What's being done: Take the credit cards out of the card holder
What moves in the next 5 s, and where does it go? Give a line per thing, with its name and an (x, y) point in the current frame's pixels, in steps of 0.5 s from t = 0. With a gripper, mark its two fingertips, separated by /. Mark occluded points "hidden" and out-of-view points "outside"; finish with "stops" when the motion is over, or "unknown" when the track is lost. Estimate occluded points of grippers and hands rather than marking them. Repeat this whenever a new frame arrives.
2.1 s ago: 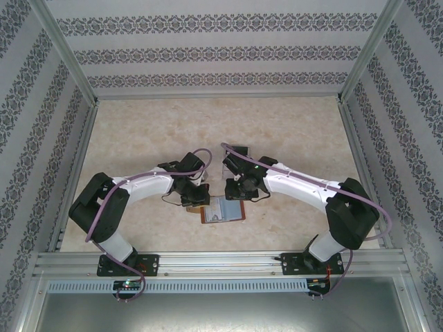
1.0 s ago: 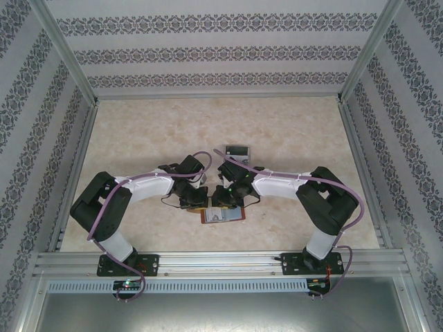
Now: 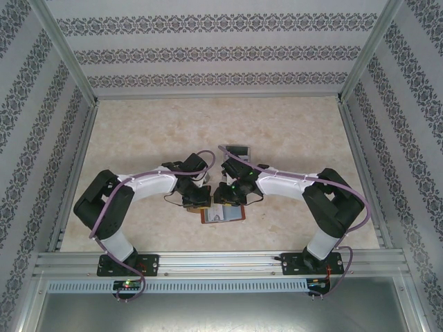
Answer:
white patterned credit card: (216, 209) (216, 209) (216, 209) (216, 208) (224, 208) (227, 208) (227, 208) (226, 208) (226, 208) (234, 201) (245, 181)
robot's left gripper: (209, 207)/(209, 207) (209, 208)/(209, 208) (209, 208)/(209, 208) (209, 208)/(209, 208) (209, 208)/(209, 208) (209, 208)/(209, 208) (209, 208)/(209, 208) (209, 208)/(209, 208) (209, 208)/(209, 208) (208, 204)/(208, 204) (207, 197)/(207, 197)
robot's right gripper: (217, 202)/(223, 203) (220, 205)/(224, 206) (219, 206)/(222, 207) (221, 206)/(221, 206) (230, 202)/(230, 202) (233, 201)/(233, 201) (232, 202)/(232, 202) (227, 203)/(230, 204) (229, 204)/(229, 204) (237, 196)/(237, 196) (249, 180)/(249, 180)

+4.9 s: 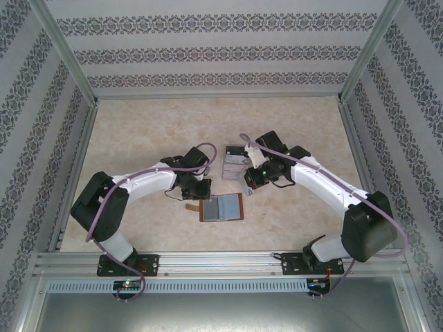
white patterned credit card: (246, 183) (243, 174) (240, 164) (237, 154) (237, 159) (237, 160) (237, 160) (237, 160) hidden (237, 160) (237, 160)
robot's left gripper: (207, 198)/(207, 198) (201, 200)/(201, 200) (196, 202)/(197, 202) (195, 201)/(195, 201) (193, 202)/(193, 202) (192, 202)/(193, 202) (197, 200)/(197, 200) (198, 204)/(198, 204) (197, 208)/(197, 208) stops
robot's right gripper: (247, 182)/(247, 182) (249, 170)/(249, 170) (242, 155)/(242, 155) (238, 151)/(238, 151) (239, 157)/(239, 157) (237, 155)/(238, 152) (240, 146)/(241, 142) (234, 157)/(236, 156) (222, 181)/(223, 181) (208, 198)/(210, 198) (204, 206)/(210, 207)

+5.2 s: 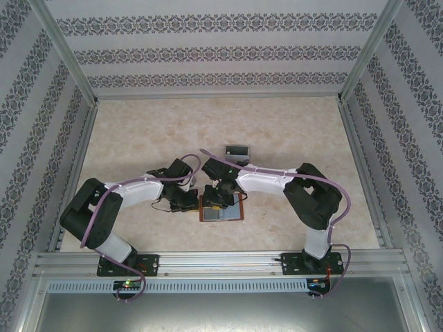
robot's left gripper: (197, 209)/(197, 209) (197, 209)/(197, 209) (197, 209)/(197, 209) (197, 209)/(197, 209) (197, 208)/(197, 208) (199, 204)/(199, 204) (202, 198)/(202, 198) (207, 201)/(207, 201) (206, 203)/(206, 203) stops
robot's right gripper: (206, 206)/(213, 207) (209, 207)/(219, 208) (212, 207)/(225, 207) (221, 206)/(232, 205) (227, 204)/(230, 204) (228, 206)/(239, 205) (231, 205)/(244, 204) (233, 208)/(246, 206) (228, 203)/(241, 202) (217, 198)/(226, 199) (209, 200)/(213, 201)

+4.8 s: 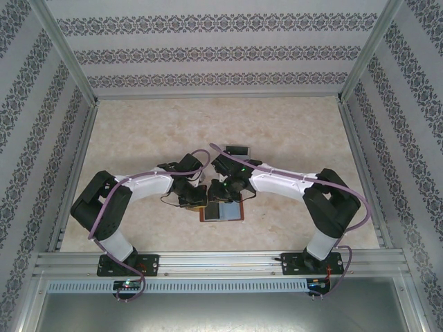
black credit card: (212, 208) (212, 208) (213, 208) (215, 208) (215, 208) (215, 208) (215, 208) (217, 207) (221, 206) stops
robot's right gripper: (211, 199)/(216, 200) (211, 202)/(215, 203) (211, 204)/(219, 205) (210, 204)/(221, 205) (215, 203)/(224, 204) (216, 203)/(223, 204) (218, 205)/(222, 206) (219, 203)/(219, 203) (229, 202)/(229, 202) (231, 199)/(231, 199) (226, 199)/(227, 199)

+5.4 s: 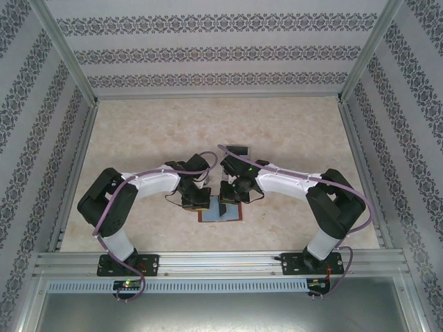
black credit card: (223, 205) (225, 201) (226, 197) (237, 178) (239, 169) (238, 152) stops
robot's left gripper: (207, 209)/(207, 209) (212, 209)/(212, 209) (209, 201)/(209, 201) (202, 196)/(202, 196) (194, 196)/(194, 196) (188, 195)/(188, 195) (187, 197)/(187, 197) (185, 196)/(185, 196) (173, 190)/(184, 189) (156, 179)/(180, 178) (121, 164)/(146, 161)
robot's right gripper: (223, 202)/(224, 202) (224, 202)/(224, 202) (227, 194)/(228, 194) (238, 176)/(238, 176) (240, 170)/(240, 170) (239, 153)/(239, 153) (238, 145)/(238, 145) (239, 147)/(239, 143) (245, 148)/(248, 134) (257, 168)/(269, 148) (279, 169)/(301, 162)

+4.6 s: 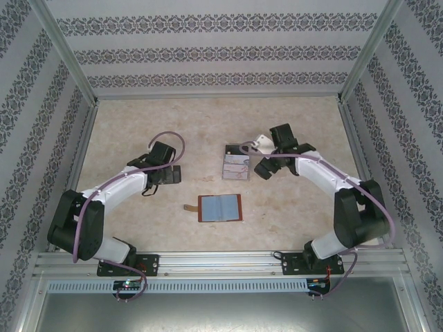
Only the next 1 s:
robot's left gripper: (150, 175)/(174, 175) (118, 166)/(142, 163) (125, 155)/(148, 152)
robot's right gripper: (260, 168)/(276, 150) (280, 164)/(304, 159) (290, 151)/(314, 153)

